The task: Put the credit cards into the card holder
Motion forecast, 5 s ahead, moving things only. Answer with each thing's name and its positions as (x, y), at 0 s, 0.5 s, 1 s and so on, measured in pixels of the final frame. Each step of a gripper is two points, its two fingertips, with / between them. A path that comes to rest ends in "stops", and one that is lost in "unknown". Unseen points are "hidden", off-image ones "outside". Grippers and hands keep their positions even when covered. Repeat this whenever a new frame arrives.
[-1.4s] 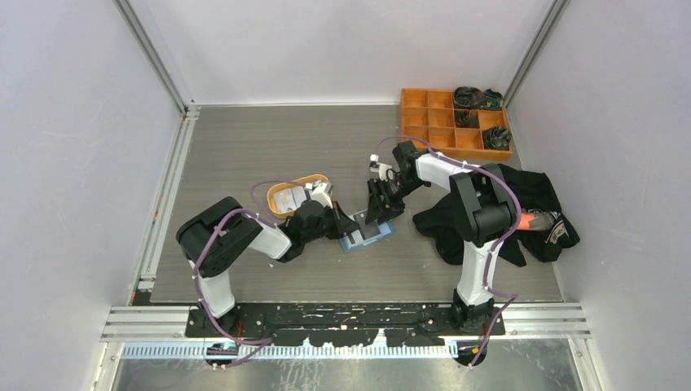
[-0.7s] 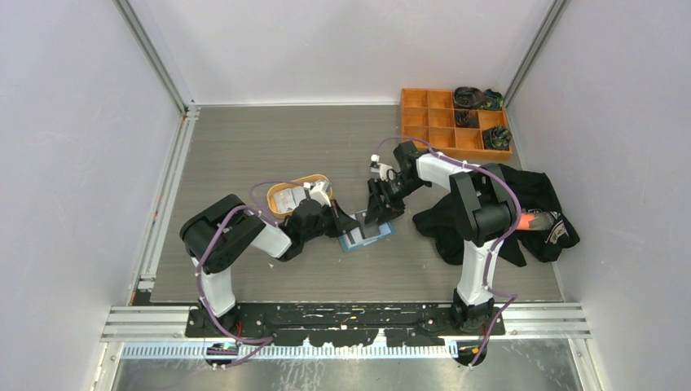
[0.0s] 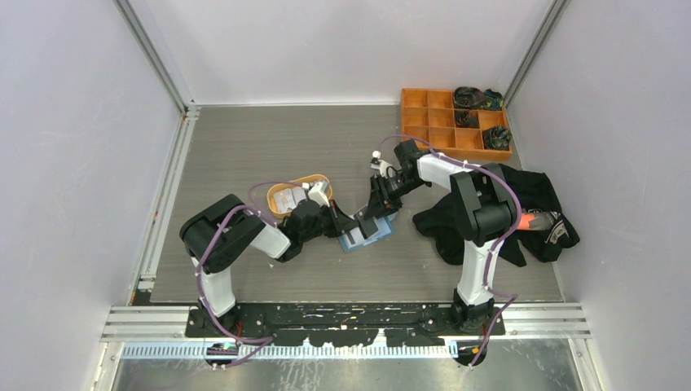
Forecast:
orange oval tray with cards: (300, 195) (300, 195) (300, 195) (300, 195) (300, 195) (300, 195) (300, 195) (302, 203) (304, 225) (304, 240) (306, 238)
black credit card: hidden hidden hidden hidden (308, 194) (308, 194) (308, 194) (310, 202) (312, 223) (311, 237) (314, 236)
robot's left gripper: (356, 223)/(357, 223) (351, 225)/(352, 225) (345, 226)/(346, 225) (328, 225)/(331, 225) (310, 227)/(320, 227) (294, 221)/(312, 222) (263, 205)/(279, 200) (272, 206)/(274, 205) (276, 236)/(277, 236) (271, 253)/(272, 252) (278, 250)/(279, 249)
robot's right gripper: (365, 219)/(370, 220) (364, 224)/(369, 224) (368, 223)/(369, 222) (360, 230)/(368, 227) (353, 234)/(360, 232) (351, 230)/(358, 226) (332, 201)/(345, 181) (331, 212)/(344, 198) (318, 218)/(330, 213) (306, 235)/(323, 230) (305, 234)/(321, 231)

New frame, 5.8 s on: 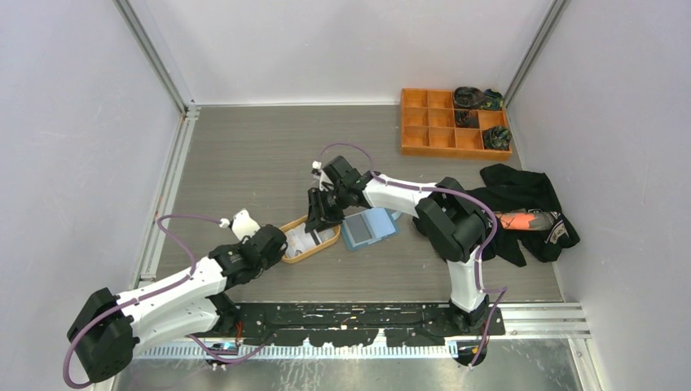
black credit card: (315, 235) (313, 236) (313, 239) (314, 238) (318, 237) (321, 236) (322, 235) (322, 232) (325, 228) (337, 216) (349, 203)
robot's left gripper: (278, 251)/(279, 250) (277, 251)/(278, 250) (280, 250)/(281, 250) (280, 250)/(281, 250) (281, 252)/(282, 251) (283, 249)/(286, 246) (282, 244)/(293, 239) (287, 244)/(299, 241) (290, 244)/(302, 241) (298, 244)/(309, 241) (310, 237)/(324, 237)
robot's right gripper: (305, 232)/(315, 232) (307, 231)/(310, 231) (300, 238)/(304, 237) (302, 236)/(308, 235) (308, 238)/(315, 237) (314, 234)/(315, 234) (313, 232)/(316, 232) (316, 229)/(318, 229) (321, 226)/(322, 226) (328, 220)/(329, 220) (343, 200)/(343, 200)

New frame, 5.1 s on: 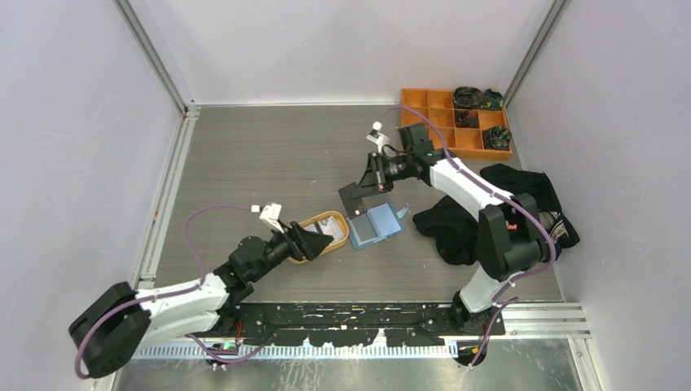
black credit card: (352, 200) (359, 200) (364, 204) (366, 213) (373, 213) (381, 210) (382, 217) stops
robot's left gripper: (318, 233)/(332, 236) (362, 218)/(369, 223) (372, 218)/(373, 218) (372, 228)/(372, 228) (362, 230)/(366, 234) (350, 239)/(359, 242) (356, 241)/(363, 241) (352, 235)/(363, 235) (344, 232)/(356, 232) stops
robot's right gripper: (352, 196)/(352, 196) (365, 197)/(365, 197) (364, 200)/(365, 200) (370, 210)/(371, 208) (375, 210)/(375, 210) (386, 203)/(386, 203) (386, 211)/(386, 211) stops

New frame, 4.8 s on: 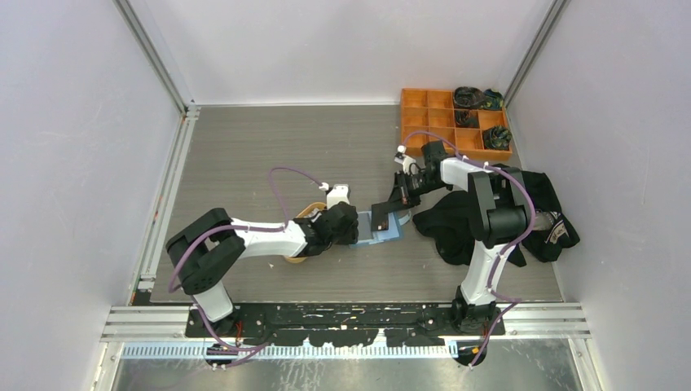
robot's left gripper: (346, 231)/(356, 231) (347, 230)/(356, 231) (347, 230)/(357, 230) (348, 229)/(357, 230) (348, 230)/(358, 230) (348, 229)/(358, 230) (349, 229)/(359, 230) (360, 231)/(369, 233) (384, 228)/(391, 230) (387, 231)/(392, 233) (381, 228)/(389, 231)

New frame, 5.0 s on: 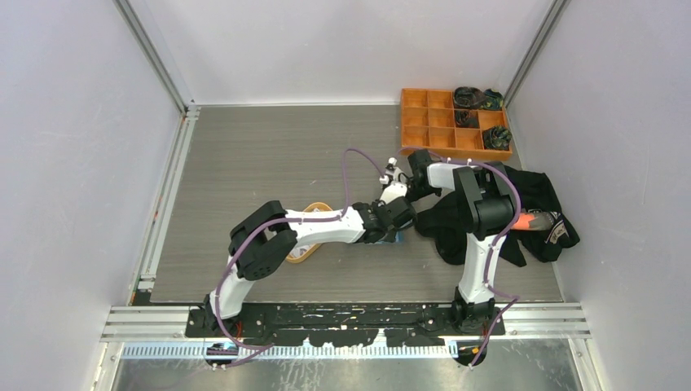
robot's left gripper: (380, 228)/(389, 231) (375, 227)/(384, 229) (366, 228)/(376, 231) (354, 210)/(360, 212) (344, 209)/(347, 210) (348, 212)/(351, 213) (343, 207)/(347, 208) (287, 220)/(309, 224) (266, 240)/(286, 237) (266, 250)/(281, 246) (275, 252)/(285, 249)
robot's right gripper: (374, 220)/(375, 221) (372, 219)/(377, 222) (375, 216)/(379, 217) (378, 218)/(379, 218) (370, 218)/(370, 218) (368, 213)/(368, 213) (376, 187)/(378, 185) (347, 223)/(350, 200) (303, 230)/(314, 217) (301, 231)/(315, 223) (299, 233)/(311, 227)

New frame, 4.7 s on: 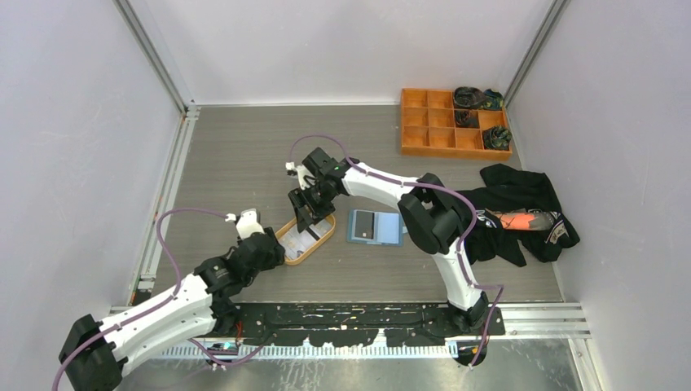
robot's right gripper: (300, 231)/(313, 224) (299, 232)/(310, 227) (300, 229)/(308, 226) (291, 234)/(297, 233) (299, 236)/(308, 232) (300, 241)/(310, 237) (296, 242)/(305, 239) (298, 241)/(304, 239) (292, 240)/(298, 238) (291, 240)/(296, 239) (293, 246)/(299, 245)

